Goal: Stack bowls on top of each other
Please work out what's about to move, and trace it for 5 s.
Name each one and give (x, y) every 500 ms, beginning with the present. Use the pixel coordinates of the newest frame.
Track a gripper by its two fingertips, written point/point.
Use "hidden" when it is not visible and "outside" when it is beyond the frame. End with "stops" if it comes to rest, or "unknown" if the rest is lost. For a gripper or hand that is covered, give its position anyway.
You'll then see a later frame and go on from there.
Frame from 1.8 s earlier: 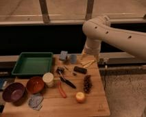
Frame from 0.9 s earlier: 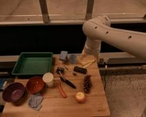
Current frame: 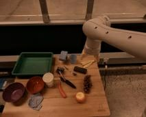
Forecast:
robot's right gripper: (82, 61)/(97, 62) (81, 58)/(95, 60) (66, 58)/(80, 56) (51, 62)/(65, 57) (52, 62)/(65, 57) (51, 63)/(64, 58) (46, 66)/(59, 61) (46, 66)/(60, 61) (46, 67)/(59, 61) (43, 70)/(56, 63) (42, 73)/(54, 66)

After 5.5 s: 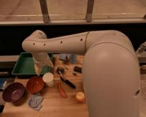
robot's right gripper: (40, 76)/(52, 68) (37, 77)/(48, 69) (36, 76)/(47, 67) (35, 77)/(46, 68) (33, 79)/(44, 70) (34, 81)/(44, 72) (34, 83)/(43, 74) (34, 84)/(44, 75) (34, 86)/(44, 77) (34, 89)/(44, 80) (38, 87)/(41, 83)

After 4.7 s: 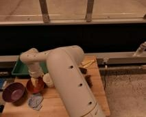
red bowl: (35, 85) (33, 88) (31, 87) (27, 82) (20, 81) (14, 83) (12, 84) (13, 86) (13, 86) (13, 86) (16, 86)
gray cloth: (36, 102) (35, 104) stops
robot's right gripper: (36, 89)/(44, 82) (39, 85)/(40, 84) (38, 84)/(38, 83) (35, 78)/(36, 77) (29, 76)/(29, 75) (22, 77)/(22, 77) (19, 80)/(19, 79) (19, 82)/(20, 81) (20, 82)/(20, 82) (19, 82)/(20, 82) (21, 82)/(22, 81)

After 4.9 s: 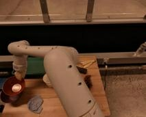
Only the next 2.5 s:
red bowl: (14, 86) (26, 85) (22, 84) (18, 82) (14, 84) (12, 87)
robot's right gripper: (20, 83)/(21, 81) (31, 80)/(32, 79) (36, 81)/(37, 80) (28, 76)/(29, 75) (21, 78)/(21, 78) (18, 81)/(19, 80)

